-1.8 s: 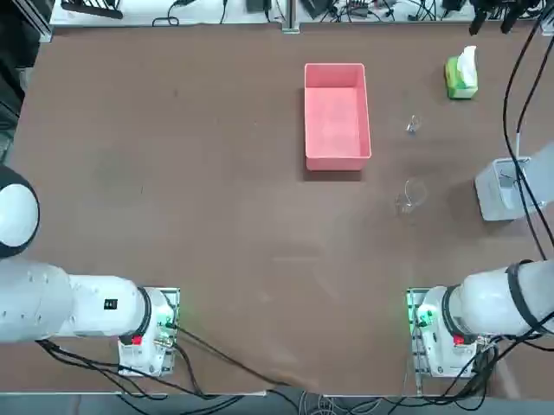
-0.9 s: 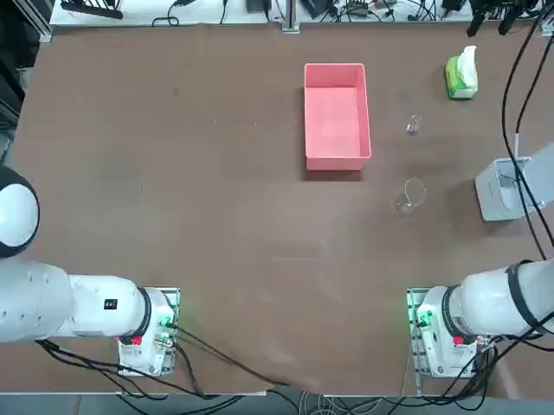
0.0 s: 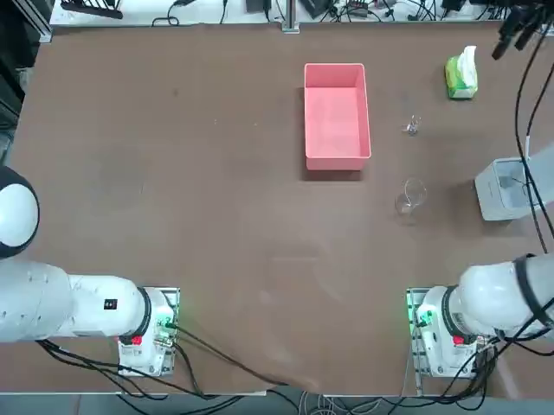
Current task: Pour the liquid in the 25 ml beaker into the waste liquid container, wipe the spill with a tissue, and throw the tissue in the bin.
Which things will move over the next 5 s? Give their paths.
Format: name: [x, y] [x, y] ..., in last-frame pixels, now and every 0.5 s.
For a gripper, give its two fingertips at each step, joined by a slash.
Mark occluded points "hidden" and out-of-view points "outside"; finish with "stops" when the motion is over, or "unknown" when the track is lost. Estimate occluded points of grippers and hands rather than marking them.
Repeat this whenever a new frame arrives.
right black gripper: [495, 58]/[518, 48] [501, 69]/[507, 61] [489, 81]/[488, 61] [468, 100]/[463, 77] [450, 116]/[443, 91] [444, 126]/[438, 101] [439, 134]/[433, 109] [436, 140]/[429, 114] [435, 142]/[429, 117] [434, 142]/[428, 116] [432, 137]/[428, 112]

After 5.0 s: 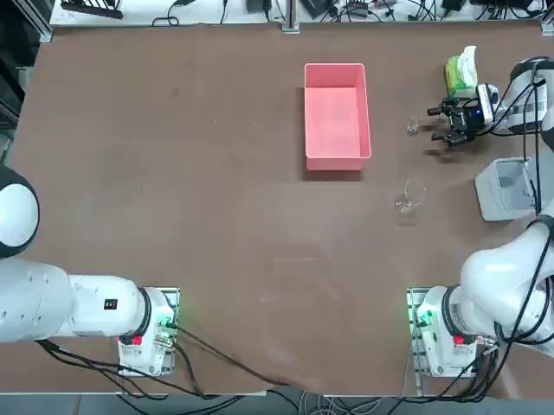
right black gripper: [432, 137]/[428, 112] [428, 135]/[423, 110] [426, 133]/[422, 108] [424, 132]/[421, 107] [423, 133]/[419, 108] [421, 133]/[418, 107] stops

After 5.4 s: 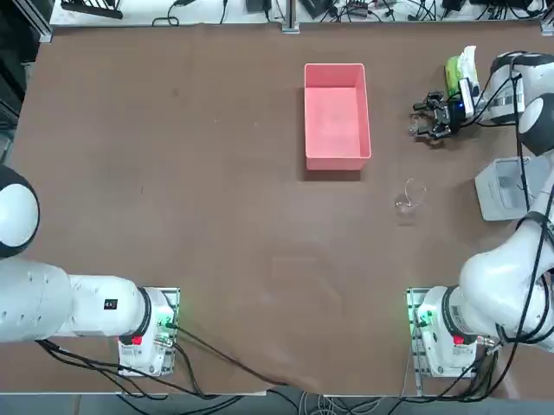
small glass beaker: [414, 125] [414, 125] [414, 125] [414, 125] [413, 122] [413, 122] [414, 120] [416, 115] [419, 109] [419, 105] [419, 104]
right black gripper: [416, 133]/[413, 107] [415, 132]/[412, 106] [411, 131]/[408, 105] [409, 131]/[407, 107] [409, 127]/[406, 110] [409, 127]/[406, 110] [410, 125]/[407, 108] [412, 120]/[410, 103] [415, 114]/[412, 97] stops

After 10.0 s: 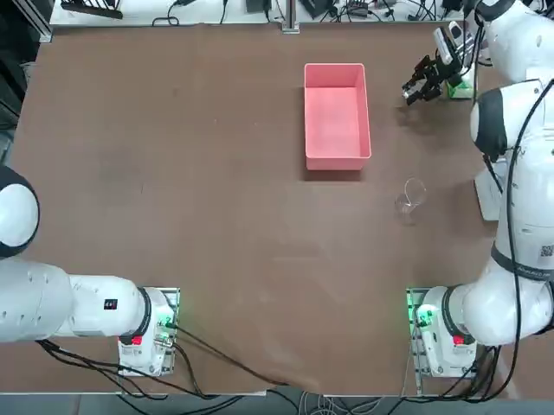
small glass beaker: [409, 98] [409, 97] [408, 96] [406, 95] [404, 94] [404, 93] [404, 91] [404, 89] [403, 87] [399, 86] [394, 84]
right black gripper: [408, 104]/[403, 88] [406, 103]/[402, 87] [405, 102]/[401, 86] [403, 102]/[399, 86] [402, 101]/[397, 85] [402, 99]/[397, 83] [402, 97]/[397, 82] [401, 95]/[397, 80] [399, 93]/[396, 79] [396, 92]/[393, 77] [390, 91]/[387, 76]

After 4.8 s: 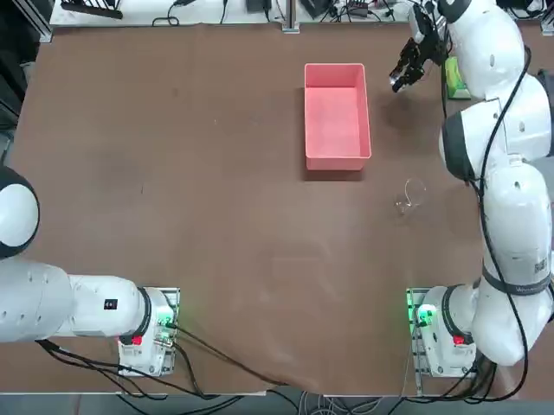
small glass beaker: [397, 85] [390, 84] [384, 83] [381, 84] [379, 85] [376, 82] [375, 81] [372, 82] [369, 83] [366, 86] [365, 88]
right black gripper: [394, 91]/[390, 76] [387, 90]/[383, 75] [381, 89]/[378, 75] [377, 91]/[376, 76] [375, 91]/[374, 77] [371, 88]/[372, 74] [369, 87]/[371, 72] [366, 87]/[368, 72] [363, 88]/[366, 73] [360, 91]/[363, 76] [359, 92]/[362, 78]

